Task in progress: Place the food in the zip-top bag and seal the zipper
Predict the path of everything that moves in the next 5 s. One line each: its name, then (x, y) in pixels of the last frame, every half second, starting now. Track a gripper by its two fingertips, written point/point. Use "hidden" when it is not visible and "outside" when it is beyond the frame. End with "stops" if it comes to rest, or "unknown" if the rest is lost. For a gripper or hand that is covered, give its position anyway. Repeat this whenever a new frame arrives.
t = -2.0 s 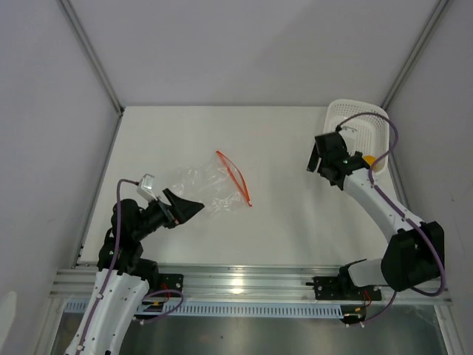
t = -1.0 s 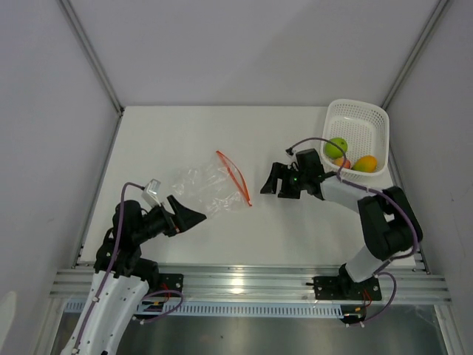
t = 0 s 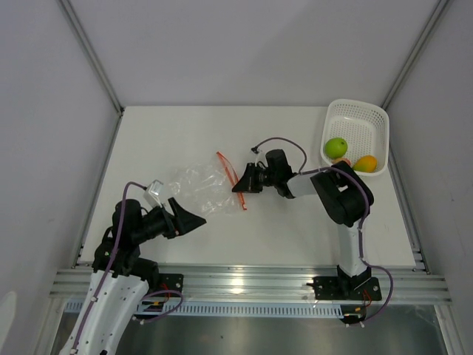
clear zip-top bag with orange zipper: (207, 187) (205, 192) (210, 218) (205, 215) (202, 214) (203, 217) (204, 218) stops
robot's left gripper: (193, 223)/(205, 220) (192, 215)/(204, 211) (190, 213)/(202, 203) (192, 214)/(204, 202) (194, 216)/(206, 204) (201, 209)/(201, 209) (202, 212)/(202, 212) (204, 214)/(204, 214) (204, 215)/(204, 215) stops
robot's right gripper: (233, 190)/(233, 190) (222, 197)/(222, 197) (225, 215)/(225, 215) (219, 222)/(219, 222) (210, 222)/(210, 222) (209, 228)/(218, 217) (235, 183)/(261, 173) (327, 138)/(351, 149) (332, 139)/(354, 150) (328, 139)/(347, 150) (326, 138)/(344, 148)

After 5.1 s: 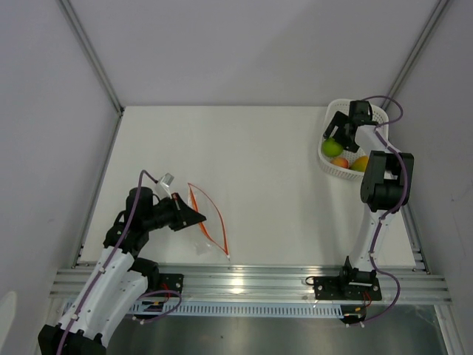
green apple: (333, 147) (332, 147) (338, 144) (333, 133) (240, 181) (217, 211) (218, 220) (221, 218) (223, 221) (221, 233) (222, 234)
robot's right gripper: (326, 138)/(343, 148) (327, 140)/(342, 148) (334, 136)/(350, 145) (328, 123)/(344, 133) (230, 180)/(245, 173) (203, 219)/(215, 207) (207, 218)/(223, 208) (210, 216)/(227, 207) (210, 221)/(227, 210) (209, 238)/(222, 226) (210, 237)/(227, 222)

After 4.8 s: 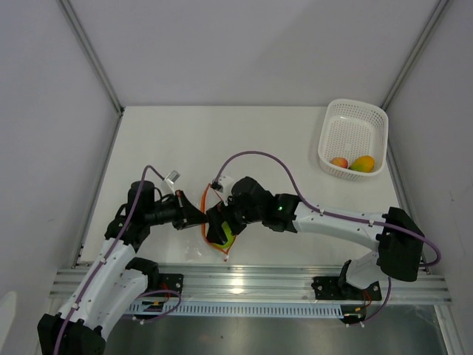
robot's right gripper: (207, 240)/(224, 224) (214, 222)/(233, 207) (228, 221)/(238, 216) (232, 224)/(232, 224) (233, 216)/(233, 216) (239, 216)/(239, 216) (239, 209)/(239, 209) (232, 213)/(248, 205) (269, 156)/(293, 153) (323, 141)/(345, 151) (334, 150)/(354, 162)

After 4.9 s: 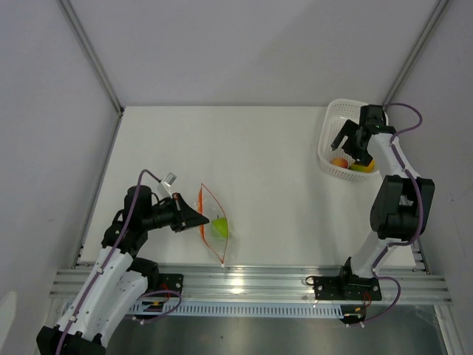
red-orange peach: (338, 164) (338, 164) (338, 164) (336, 161) (340, 155) (333, 161) (299, 198) (271, 228) (232, 243) hidden hidden
robot's right gripper: (335, 150)/(355, 162) (330, 151)/(348, 162) (327, 157)/(345, 168) (328, 160)/(341, 167) (332, 152)/(345, 159) (329, 156)/(344, 163) (287, 198)/(302, 199) (259, 231)/(274, 226) (226, 242)/(238, 230) (199, 250)/(210, 233) (205, 231)/(217, 217)

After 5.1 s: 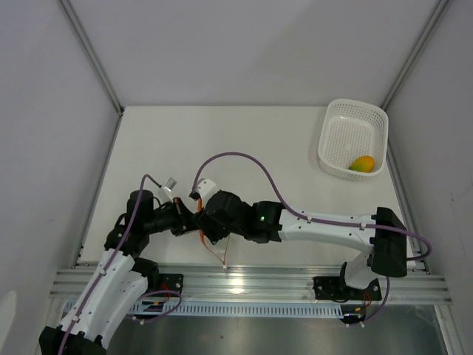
red-orange peach: hidden hidden hidden hidden (220, 225) (219, 226) (219, 229) (221, 231) (223, 231) (229, 230) (232, 229)
robot's right gripper: (205, 230)/(217, 217) (206, 218)/(220, 206) (207, 217)/(224, 203) (206, 220)/(226, 203) (222, 212)/(235, 203) (221, 224)/(231, 218) (220, 238)/(230, 230) (221, 246)/(228, 240) (225, 233)/(225, 233) (235, 232)/(235, 232) (229, 228)/(240, 221)

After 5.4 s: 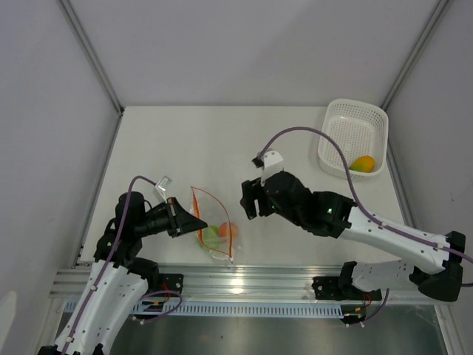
orange-green mango: (362, 164) (362, 164) (362, 164) (362, 164) (359, 164) (355, 163) (351, 162) (338, 158) (308, 152) (261, 218) (261, 242)
robot's right gripper: (241, 202)/(261, 192) (296, 146)/(321, 147) (329, 132)/(350, 144) (351, 145)/(370, 157) (355, 152)/(372, 163) (353, 158)/(367, 168) (346, 159)/(361, 168) (342, 148)/(356, 156) (297, 137)/(313, 141) (240, 206)/(255, 198) (228, 252)/(239, 236)

